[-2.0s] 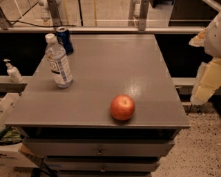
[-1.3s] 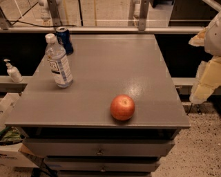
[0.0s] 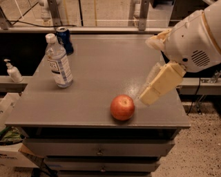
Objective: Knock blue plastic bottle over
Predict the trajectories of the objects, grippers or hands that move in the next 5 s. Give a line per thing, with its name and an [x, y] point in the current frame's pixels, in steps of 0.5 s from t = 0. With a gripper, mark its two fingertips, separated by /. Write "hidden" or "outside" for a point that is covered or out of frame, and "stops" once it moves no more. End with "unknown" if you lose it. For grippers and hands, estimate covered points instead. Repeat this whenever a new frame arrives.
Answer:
clear plastic bottle with blue-white label: [59, 63] [59, 63] [59, 63] [59, 63] [59, 63] [59, 63] [59, 63] [59, 62] [60, 58] [62, 57] [71, 52]
robot gripper with yellow padded fingers: [139, 101]/[146, 42] [123, 104]/[135, 47] [100, 101]/[118, 50] [85, 94]/[108, 49] [74, 91]/[100, 48] [67, 89]/[94, 49] [60, 88]/[87, 50] [55, 80]/[78, 51] [54, 71]/[65, 55] [56, 68]/[65, 56] [65, 64]/[72, 53]

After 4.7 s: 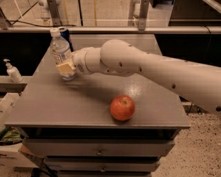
clear plastic bottle with blue-white label: [63, 56] [75, 50] [86, 44] [94, 46] [102, 49] [105, 58] [107, 63] [107, 64] [105, 63] [109, 65] [110, 66]
robot gripper with yellow padded fingers: [57, 67]/[65, 56] [68, 62]/[76, 51] [80, 57]/[87, 45] [89, 59]/[95, 48] [99, 62]/[103, 51] [105, 70]/[108, 58] [108, 75]/[110, 61] [109, 76]/[110, 62] [107, 75]/[108, 61] [103, 83]/[108, 53] [102, 85]/[111, 52]

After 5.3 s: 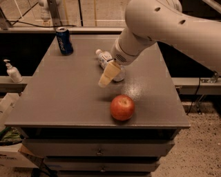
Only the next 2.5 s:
robot gripper with yellow padded fingers: [101, 85]/[114, 52] [105, 87]/[127, 56] [106, 81]/[132, 55] [107, 83]/[133, 56] [117, 83]/[143, 54] [127, 82]/[152, 52]

